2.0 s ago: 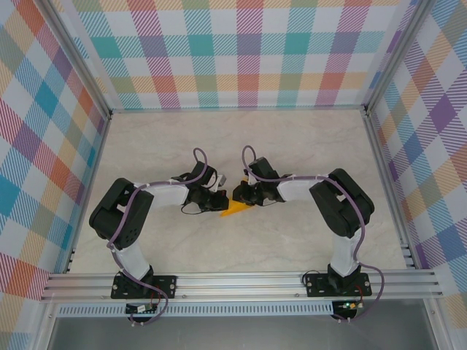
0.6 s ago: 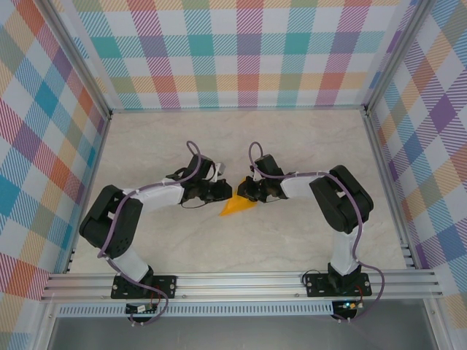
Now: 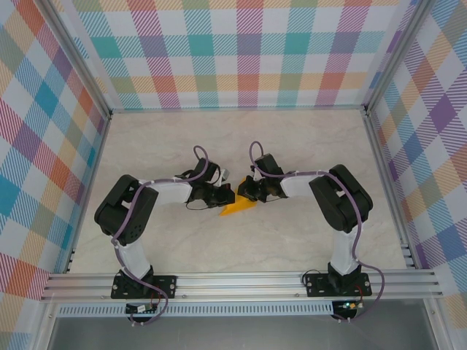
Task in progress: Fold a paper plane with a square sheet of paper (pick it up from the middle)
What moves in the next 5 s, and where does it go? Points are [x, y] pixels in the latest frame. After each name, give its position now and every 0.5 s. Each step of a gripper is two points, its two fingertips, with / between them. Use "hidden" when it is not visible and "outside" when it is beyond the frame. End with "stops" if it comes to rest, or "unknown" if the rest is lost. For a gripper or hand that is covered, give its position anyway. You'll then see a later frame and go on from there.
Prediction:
robot's left gripper: [235, 202]/[236, 202] [233, 203]/[234, 203] [233, 203]/[233, 203] [233, 203]/[233, 203] [233, 203]/[233, 203] [233, 203]/[233, 203] [233, 203]/[233, 203] [227, 195]/[232, 194] [223, 207]/[227, 206] [223, 211]/[226, 211] [223, 211]/[224, 211]
robot's right gripper: [238, 194]/[239, 195] [239, 194]/[240, 194] [237, 195]/[238, 195] [243, 193]/[244, 193] [262, 181]/[263, 181] [249, 178]/[250, 178] [241, 195]/[242, 195] stops

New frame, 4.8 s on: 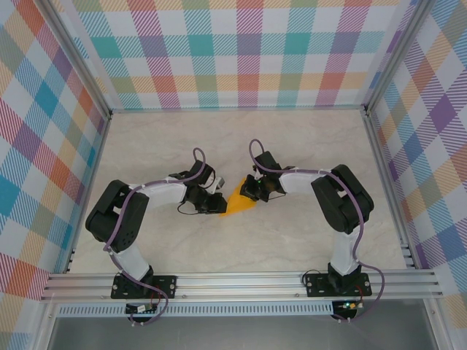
robot's left gripper: [223, 212]/[226, 211] [221, 211]/[223, 211] [233, 199]/[234, 199] [234, 205]/[234, 204] [230, 206]/[230, 206] [231, 206]/[233, 206] [229, 211]/[230, 211] [224, 210]/[224, 210] [220, 207]/[220, 207] [222, 199]/[222, 199] [227, 201]/[227, 201]

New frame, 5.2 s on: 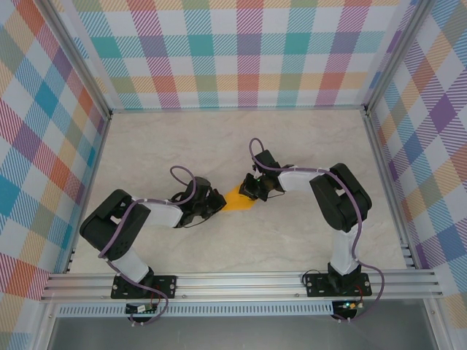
robot's left gripper: [225, 202]/[225, 202] [214, 209]/[215, 209] [216, 201]/[216, 201] [223, 203]/[223, 203] [221, 205]/[221, 205] [221, 205]/[221, 205] [221, 205]/[221, 205] [221, 205]/[221, 204] [219, 197]/[226, 193] [217, 187]/[228, 182] [235, 185]/[242, 184]
robot's right gripper: [241, 195]/[242, 195] [242, 195]/[242, 195] [242, 195]/[242, 195] [241, 194]/[242, 195] [240, 193]/[241, 193] [229, 201]/[230, 202] [240, 193]/[240, 194] [270, 179]/[271, 180] [264, 181]/[271, 187] [255, 184]/[262, 191] [255, 178]/[265, 187]

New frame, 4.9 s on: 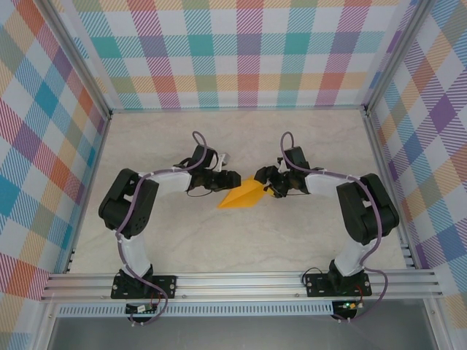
orange folded paper: [245, 193] [245, 193] [231, 189] [207, 182] [194, 179] [196, 183] [198, 184] [199, 184] stops
robot's left gripper: [232, 185]/[241, 183] [241, 186]/[241, 186] [213, 165]/[213, 165] [188, 166]/[188, 166] [208, 178]/[209, 178] [200, 168]/[214, 167] [163, 194]/[174, 186] [167, 194]/[178, 185] [180, 193]/[189, 185] [188, 191]/[195, 184] [193, 188]/[195, 187]
robot's right gripper: [255, 180]/[264, 189] [258, 177]/[268, 186] [263, 174]/[276, 184] [266, 174]/[281, 186] [273, 177]/[288, 188] [254, 178]/[270, 185] [200, 185]/[209, 186] [196, 191]/[204, 192] [202, 189]/[209, 190] [205, 190]/[212, 191] [206, 189]/[212, 191]

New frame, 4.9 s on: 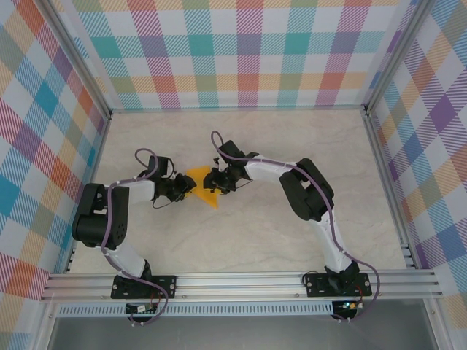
robot's left gripper: [192, 190]/[195, 186] [194, 187]/[194, 187] [202, 189]/[202, 189] [202, 190]/[202, 190] [203, 191]/[203, 191] [201, 190]/[201, 190] [196, 192]/[200, 188] [201, 191]/[202, 190] [201, 190]/[202, 189] [190, 191]/[196, 183] [185, 194]/[193, 183]
robot's right gripper: [206, 189]/[212, 191] [214, 188]/[223, 189] [215, 197]/[223, 192] [209, 203]/[214, 196] [205, 199]/[209, 193] [205, 195]/[207, 193] [209, 198]/[209, 197] [205, 199]/[209, 194] [206, 197]/[208, 194] [208, 195]/[209, 194] [213, 191]/[214, 191]

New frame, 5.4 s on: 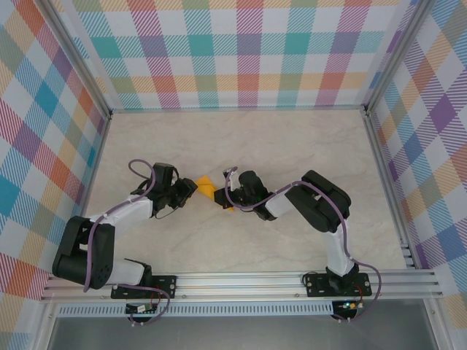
robot's left gripper: [190, 195]/[195, 188] [196, 190]/[199, 186] [202, 191]/[204, 188] [207, 188]/[209, 187] [207, 190]/[209, 188] stops
robot's right gripper: [212, 195]/[213, 195] [216, 194]/[216, 194] [217, 193]/[217, 193] [218, 192]/[218, 192] [218, 192]/[218, 192] [218, 191]/[218, 191] [218, 192]/[218, 192] [220, 187]/[225, 189] [223, 190]/[229, 190] [220, 197]/[225, 196] [222, 199]/[227, 198]

